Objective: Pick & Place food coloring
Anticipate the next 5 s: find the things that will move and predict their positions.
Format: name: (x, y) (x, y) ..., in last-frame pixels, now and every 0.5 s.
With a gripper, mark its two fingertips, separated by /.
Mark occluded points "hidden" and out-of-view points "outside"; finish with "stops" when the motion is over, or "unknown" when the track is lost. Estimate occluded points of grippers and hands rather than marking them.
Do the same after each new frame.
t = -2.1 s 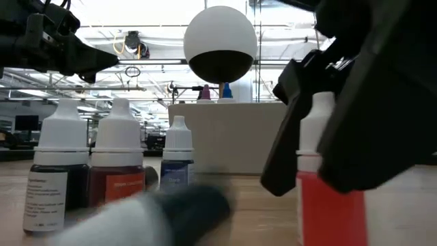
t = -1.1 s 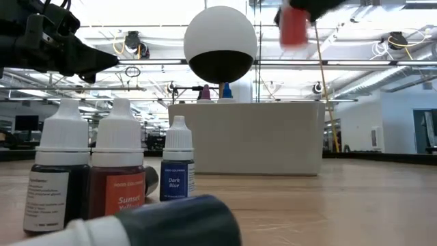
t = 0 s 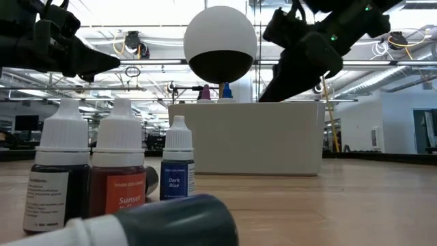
robot's left gripper: (122, 63)/(121, 62) (122, 64)/(121, 63) (122, 64)/(121, 63) (122, 64)/(121, 63) (122, 65)/(121, 63) (121, 73)/(120, 72) (115, 59)/(114, 59) (96, 29)/(94, 28) (18, 19)/outside outside outside
robot's right gripper: (258, 110)/(257, 110) (251, 132)/(250, 132) (250, 142)/(250, 141) (247, 140)/(246, 139) (286, 47)/(284, 49) (331, 34)/(331, 34) (332, 48)/(332, 48) stops

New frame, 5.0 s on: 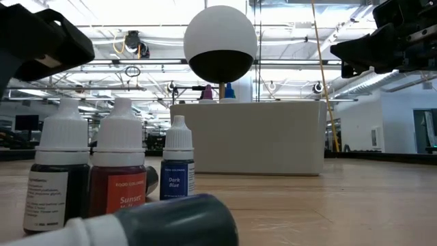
red food coloring bottle: hidden hidden hidden hidden (100, 23) (123, 31) (178, 36) hidden hidden hidden hidden
robot's left gripper: outside (3, 181)/outside outside outside (104, 11)/(98, 7) (129, 34)/(126, 32) (174, 42)/(173, 39) (269, 47)/(269, 45) (295, 108)/(295, 108) (293, 120)/(294, 120) (288, 132)/(289, 132)

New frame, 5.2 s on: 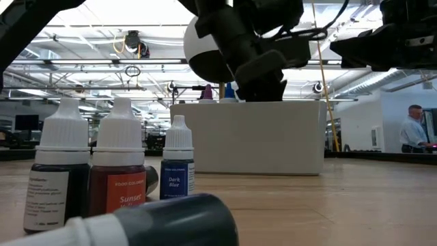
robot's left gripper: (289, 137)/(290, 137) (293, 138)/(294, 138) (296, 135)/(297, 135) (233, 25)/(229, 19) outside (106, 37)/(106, 37) (105, 76)/(105, 76) (118, 93)/(117, 93) (121, 90)/(120, 89) (122, 86)/(121, 85) (122, 83)/(121, 82)
robot's right gripper: (333, 50)/(333, 50) (333, 50)/(333, 50) (333, 50)/(333, 50) (334, 47)/(334, 47) (334, 47)/(334, 47) (334, 49)/(334, 49) (334, 50)/(334, 50) (328, 38)/(328, 38) (273, 17)/(273, 17) (172, 4)/(172, 4) (173, 40)/(168, 48)

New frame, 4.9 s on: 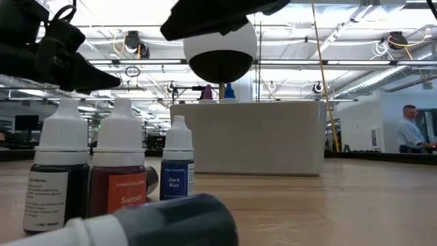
dark blue food coloring bottle: (178, 163) (178, 163) (178, 163) (178, 163) (180, 164) (182, 164) (193, 143) (226, 58) hidden hidden (336, 49)
robot's left gripper: (122, 83)/(121, 82) (122, 83)/(121, 82) (122, 84)/(121, 83) (122, 84)/(121, 83) (122, 84)/(121, 83) (122, 84)/(121, 83) (122, 84)/(121, 84) (122, 84)/(121, 84) (122, 84)/(121, 84) (125, 71)/(124, 71) (125, 68)/(124, 68)
robot's right gripper: (166, 39)/(164, 44) (167, 76)/(159, 84) (150, 98)/(144, 100) (165, 140)/(158, 135) (171, 147)/(165, 142) (175, 174)/(168, 167) (169, 168)/(165, 165) (225, 30)/(219, 34) outside (350, 38)/(346, 41) (350, 64)/(346, 66)

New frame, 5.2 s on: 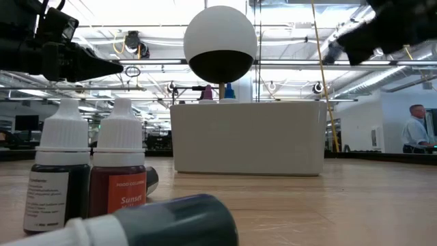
dark blue food coloring bottle: (336, 49) (282, 72) (268, 93) hidden hidden hidden hidden hidden hidden hidden hidden
robot's left gripper: (125, 69)/(124, 69) (125, 68)/(124, 68) (125, 69)/(124, 69) (125, 69)/(124, 69) (125, 68)/(124, 68) (125, 68)/(124, 68) (125, 68)/(124, 68) (125, 68)/(124, 68) (125, 69)/(124, 68) (125, 68)/(124, 67) (126, 53)/(126, 53)
robot's right gripper: (336, 44)/(333, 47) (279, 70)/(278, 71) (262, 92)/(262, 92) (265, 107)/(265, 108) (276, 123)/(277, 123) (281, 130)/(281, 130) (281, 131)/(282, 131) (286, 52)/(286, 53) (336, 17)/(336, 17) (342, 39)/(342, 39) (343, 43)/(343, 43)

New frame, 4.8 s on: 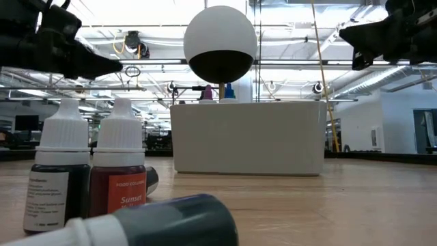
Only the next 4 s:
black bottle with white label: (60, 172) (60, 172) (60, 172) (60, 172) (60, 172) (60, 172) (58, 172) (46, 140) hidden
robot's left gripper: (124, 67)/(123, 66) (143, 33)/(142, 33) (113, 50)/(112, 49) (146, 54)/(103, 18) (97, 151)/(28, 136) (108, 163)/(51, 156) (106, 170)/(49, 168) (61, 170)/(32, 167) outside

